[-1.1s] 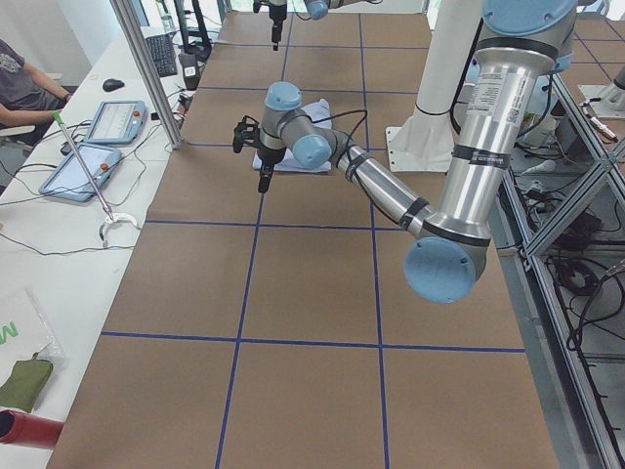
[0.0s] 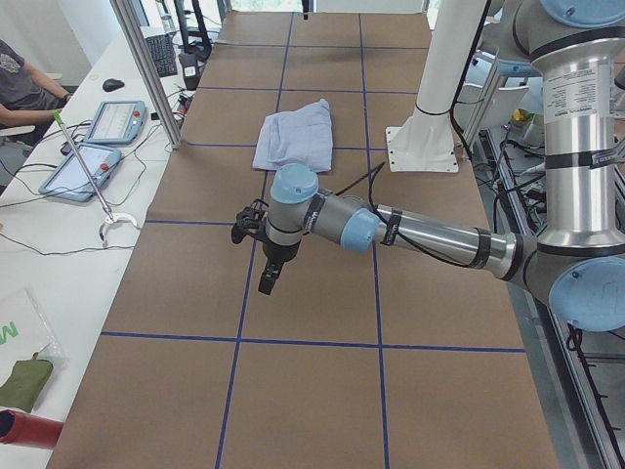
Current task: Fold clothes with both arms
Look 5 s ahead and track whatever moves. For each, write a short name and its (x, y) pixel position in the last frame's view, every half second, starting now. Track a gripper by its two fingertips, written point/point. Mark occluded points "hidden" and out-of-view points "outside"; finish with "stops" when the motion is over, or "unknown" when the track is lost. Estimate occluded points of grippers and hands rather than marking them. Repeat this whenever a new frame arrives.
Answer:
robot's left gripper: (266, 292)/(279, 264) (266, 307)/(278, 277) (281, 331)/(291, 299) (285, 336)/(295, 303) (289, 328)/(298, 295) (291, 338)/(298, 304) stops
robot's right gripper: (306, 20)/(305, 13) (313, 15)/(313, 8) (314, 15)/(315, 8) (314, 15)/(315, 8) (315, 14)/(316, 7) (317, 12)/(319, 5) (319, 9)/(321, 2) stops

